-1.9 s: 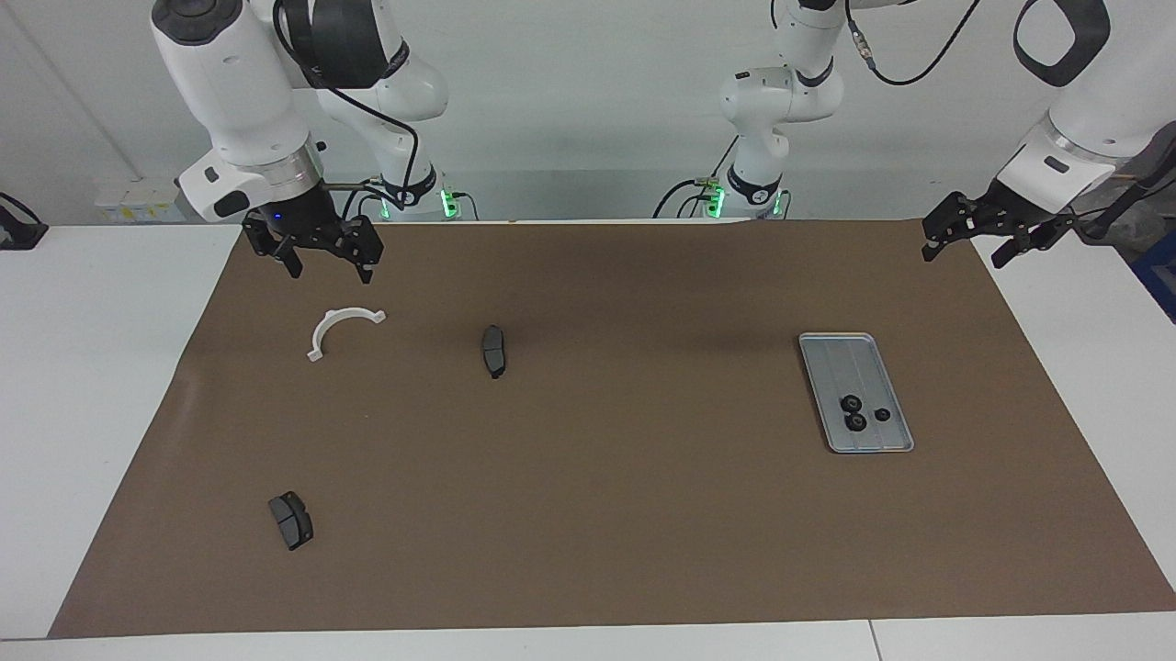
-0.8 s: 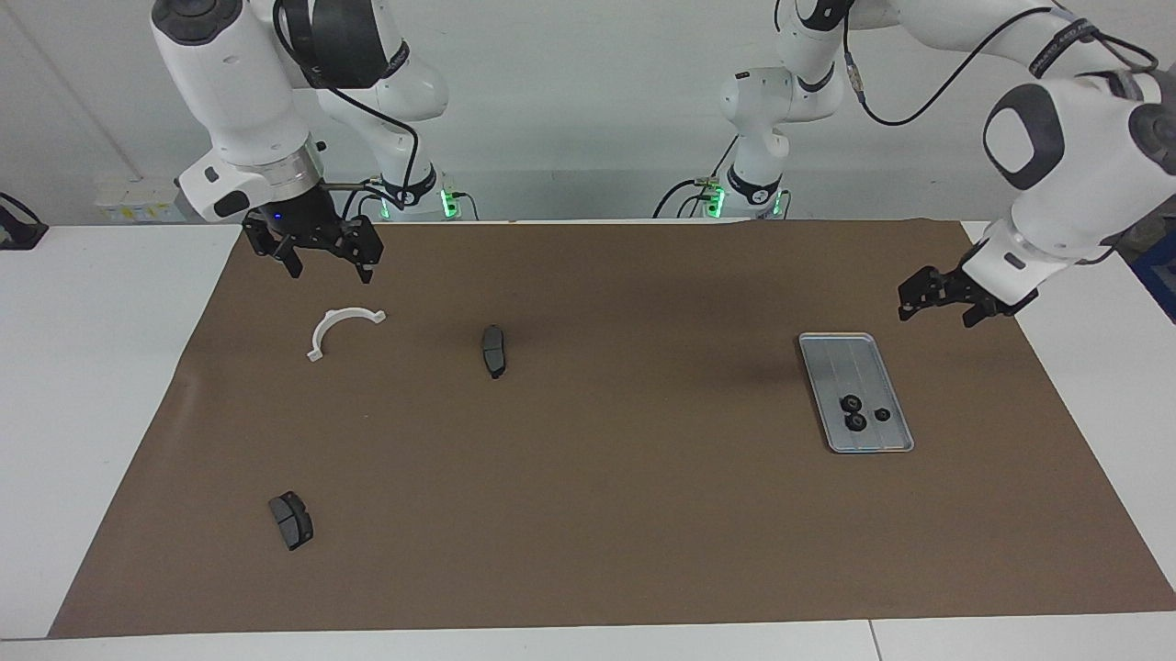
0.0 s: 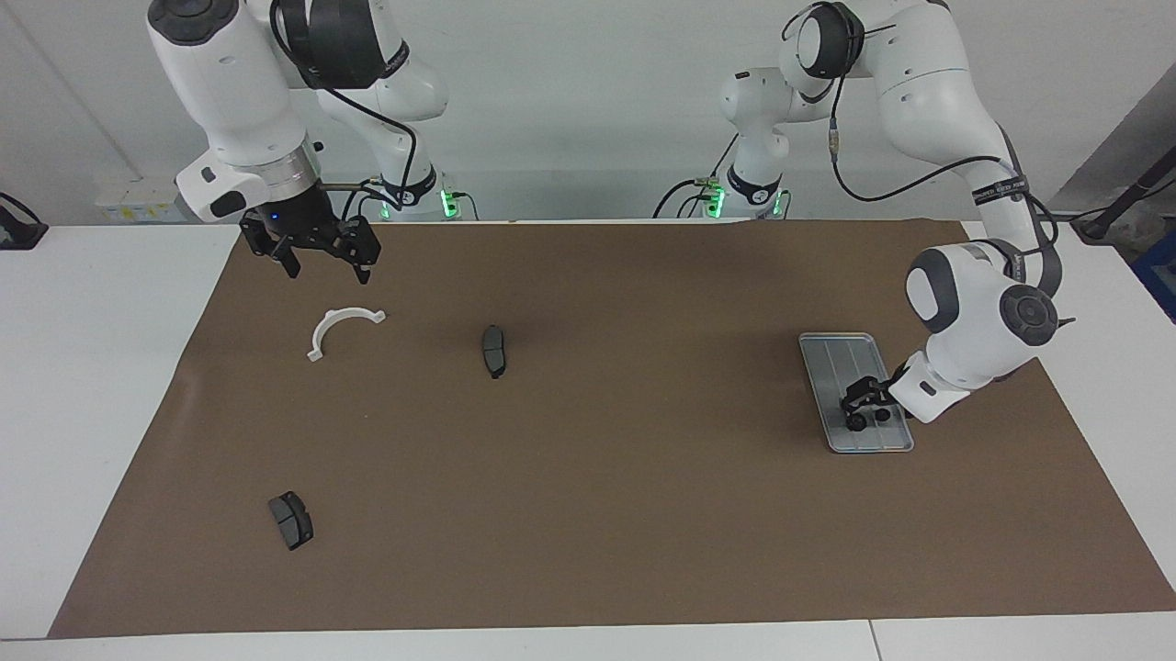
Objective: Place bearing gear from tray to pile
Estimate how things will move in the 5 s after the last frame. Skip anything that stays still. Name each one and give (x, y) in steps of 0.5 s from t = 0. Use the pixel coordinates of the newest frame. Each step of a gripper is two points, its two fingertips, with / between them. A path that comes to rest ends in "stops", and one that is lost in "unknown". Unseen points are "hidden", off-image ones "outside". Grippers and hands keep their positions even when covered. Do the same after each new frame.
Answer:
black bearing gear: (854, 422) (854, 422) (854, 422) (854, 422) (854, 422) (854, 422) (851, 422) (775, 426) (663, 408) (643, 408) (647, 408)
robot's left gripper: (859, 409)/(910, 413) (822, 412)/(872, 417) (831, 415)/(876, 418) (835, 421)/(874, 423) (840, 422)/(872, 424) (848, 424)/(867, 424) (851, 430)/(870, 430) (779, 436)/(797, 432) (668, 416)/(686, 410) (634, 411)/(664, 400) (699, 420)/(746, 403)
robot's right gripper: (298, 273)/(362, 278) (298, 273)/(362, 278) (298, 273)/(362, 278) (298, 273)/(362, 278) (298, 273)/(362, 278) (298, 273)/(362, 278) (298, 273)/(362, 278) (297, 273)/(362, 278) (293, 273)/(357, 279) (277, 273)/(341, 282) (348, 281)/(413, 284)

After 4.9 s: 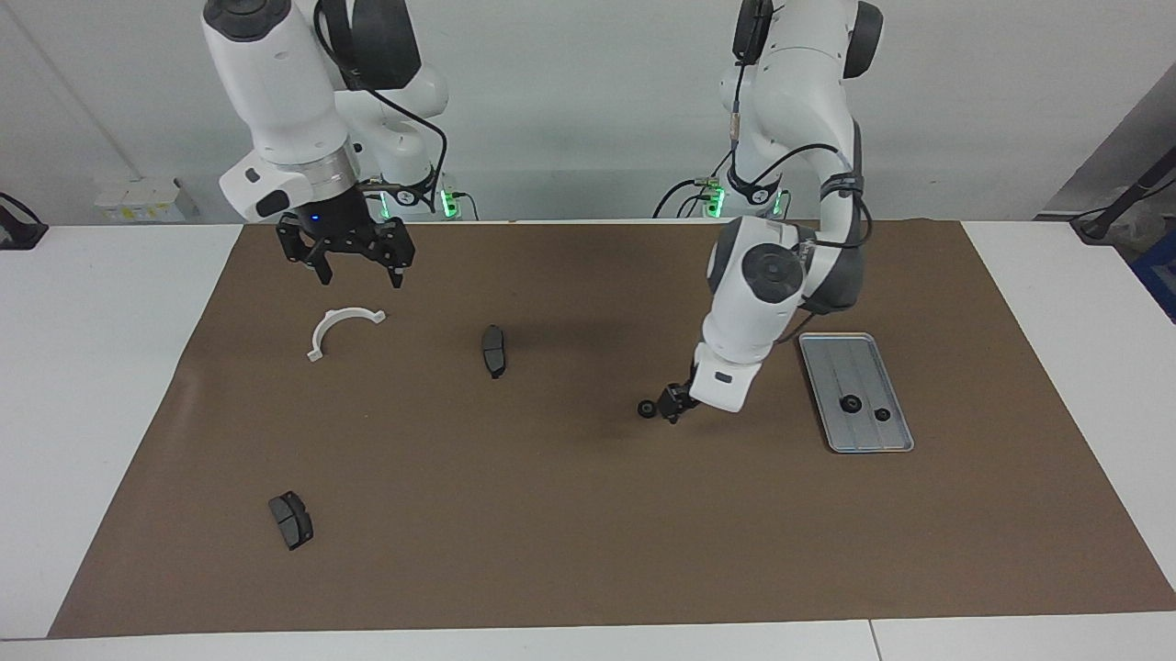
black bearing gear: (647, 408) (647, 408) (647, 408) (647, 408) (647, 408) (647, 408) (647, 408) (648, 408) (649, 408) (635, 418) (539, 428)
black bearing gear: (851, 402) (851, 402) (851, 402) (851, 402) (851, 402) (851, 402) (851, 402) (846, 404) (816, 404) (755, 399) (690, 395)
robot's left gripper: (672, 420)/(718, 402) (792, 422)/(840, 413) (833, 422)/(882, 425) (833, 417)/(881, 423) (834, 407)/(872, 412) (842, 408)/(871, 412) (848, 410)/(867, 412) (849, 417)/(868, 418) (813, 414)/(832, 413) (750, 408)/(769, 403) (699, 406)/(717, 400)
robot's right gripper: (327, 279)/(392, 283) (441, 307)/(502, 306) (535, 348)/(591, 349) (598, 384)/(650, 388) (619, 398)/(670, 402) (620, 405)/(668, 409) (630, 409)/(666, 411) (638, 410)/(662, 410) (639, 412)/(657, 413) (629, 419)/(647, 420) (527, 435)/(546, 437)

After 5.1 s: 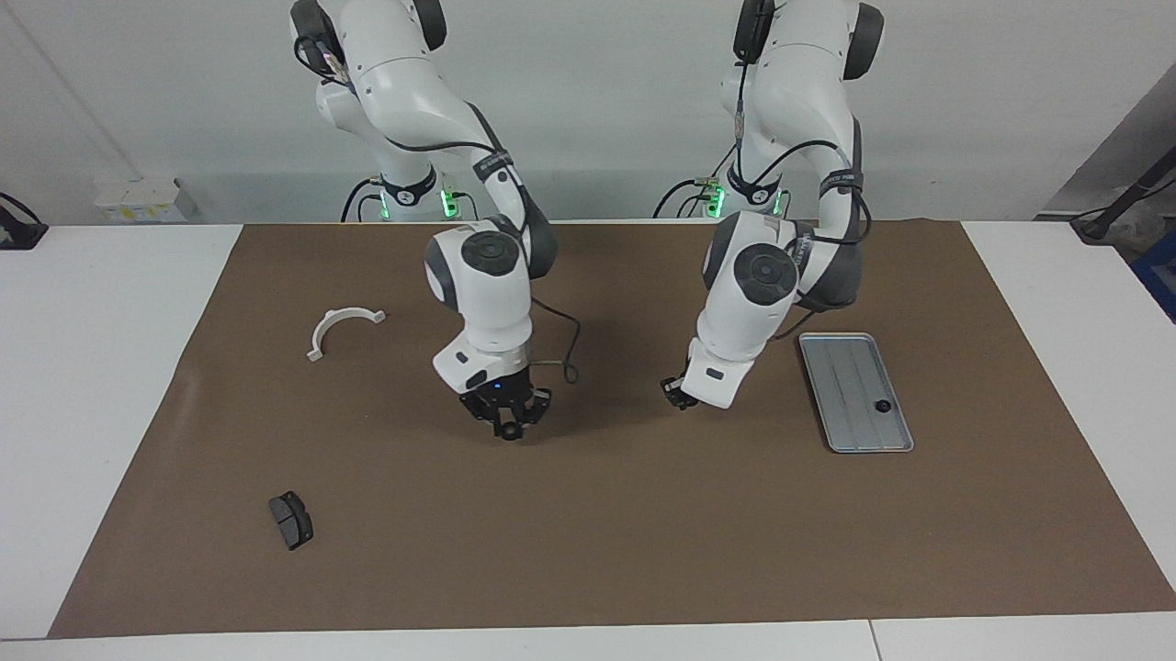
black bearing gear: (509, 430) (443, 424) (362, 433) (344, 439) (336, 415) stops
black bearing gear: (674, 395) (639, 395) (647, 406) stops
small black bearing gear: (882, 406) (882, 406) (882, 406) hidden (882, 406) (882, 406) (882, 406) (882, 406) (880, 406) (880, 409) (801, 400)
robot's left gripper: (678, 407)/(696, 400) (633, 403)/(664, 391) (666, 417)/(711, 396) (792, 425)/(840, 413) (859, 412)/(907, 411) (854, 407)/(896, 407) (858, 407)/(895, 406) (873, 408)/(891, 407) (874, 410)/(887, 410) (874, 420)/(887, 419) (808, 409)/(822, 406)
robot's right gripper: (490, 431)/(509, 433) (387, 431)/(407, 432) (343, 436)/(362, 437) (331, 438)/(350, 439) (321, 415)/(340, 417) (305, 406)/(358, 409) (438, 399)/(492, 401) (556, 401)/(608, 406) (596, 407)/(648, 413) (613, 407)/(662, 413) (631, 409)/(653, 412)

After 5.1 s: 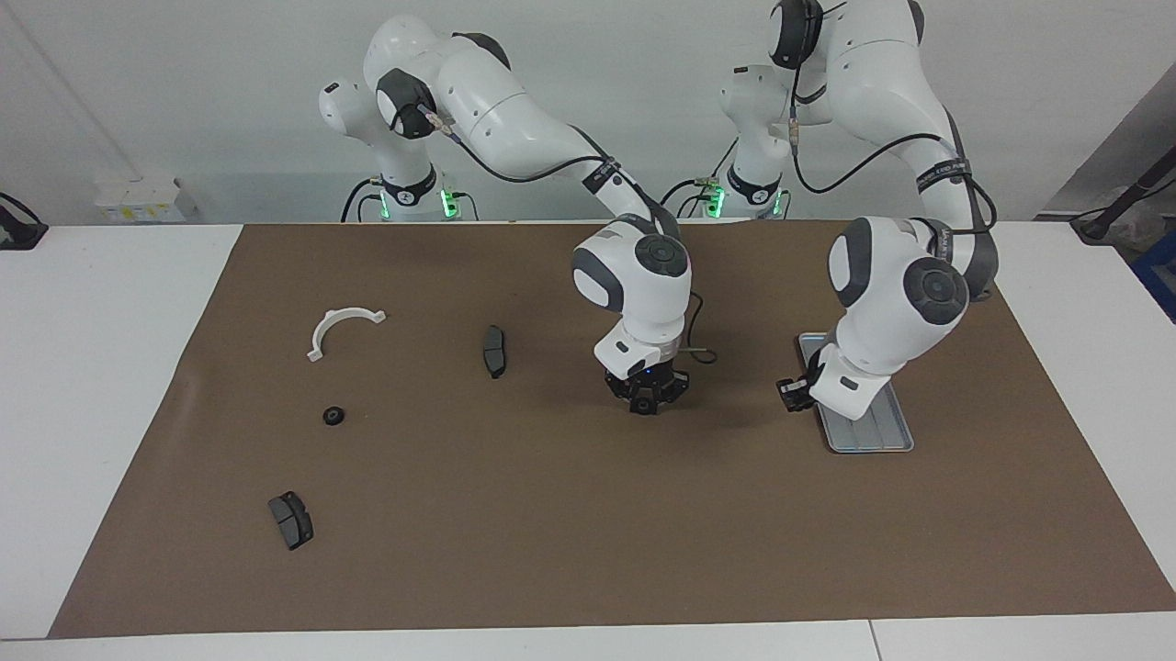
black bearing gear: (645, 404) (635, 410) (524, 392) (434, 373) (398, 358) stops
small black bearing gear: (788, 398) (748, 395) (684, 410) (643, 420) stops
robot's left gripper: (798, 408)/(811, 405) (729, 400)/(742, 396) (659, 404)/(672, 398) (641, 406)/(678, 389) (701, 369)/(747, 344) (763, 333)/(812, 304) (781, 316)/(829, 288) (827, 309)/(871, 280) (873, 294)/(930, 278) (905, 270)/(971, 263) (889, 273)/(956, 269)
robot's right gripper: (633, 409)/(652, 411) (605, 422)/(624, 425) (500, 402)/(519, 405) (413, 374)/(432, 375) (382, 358)/(405, 359) (376, 358)/(426, 360) (466, 366)/(519, 366) (546, 389)/(598, 391) (587, 408)/(637, 411) (607, 412)/(648, 413) (620, 416)/(649, 416)

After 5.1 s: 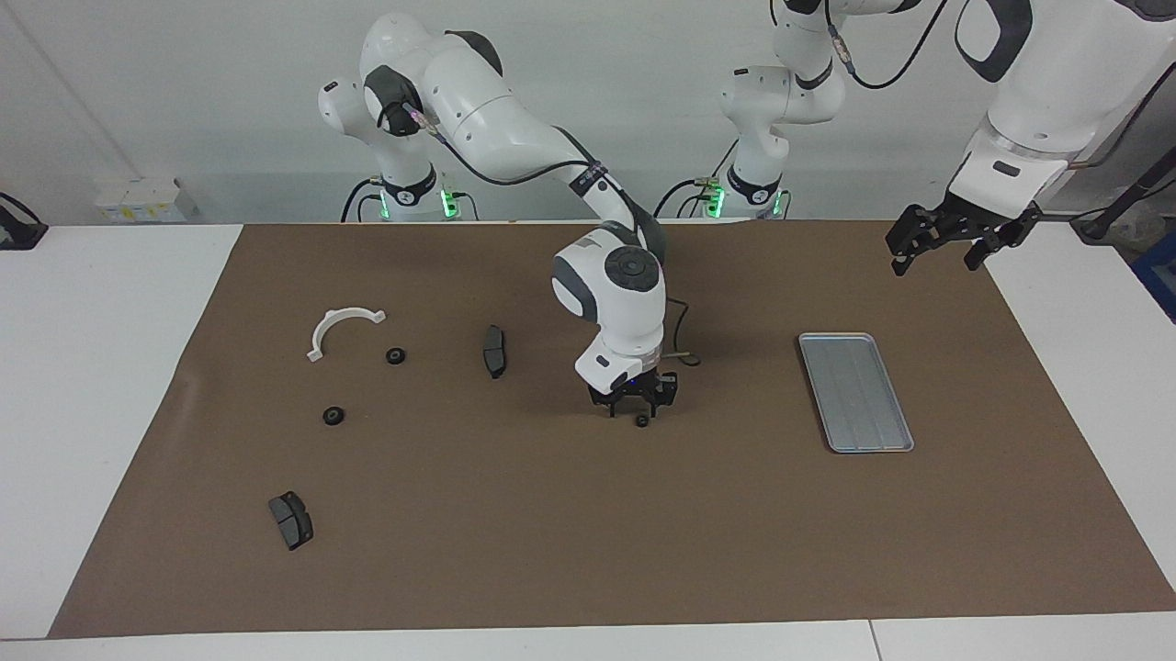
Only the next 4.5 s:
small black bearing gear: (641, 420) (632, 425) (602, 430) (500, 421) (436, 417) (413, 430) (397, 439) stops
robot's left gripper: (880, 276)/(945, 274) (890, 295)/(949, 294) (889, 296)/(948, 295) (891, 295)/(951, 293) (911, 259)/(979, 260) (906, 252)/(980, 253) (905, 260)/(979, 262) (900, 265)/(972, 266) stops
robot's right gripper: (622, 418)/(648, 418) (627, 422)/(640, 422) (603, 432)/(617, 432) (488, 420)/(502, 422) (402, 418)/(415, 418) (379, 434)/(403, 434) (353, 416)/(407, 417) (312, 327)/(375, 330) (283, 262)/(350, 267) (275, 256)/(340, 263)

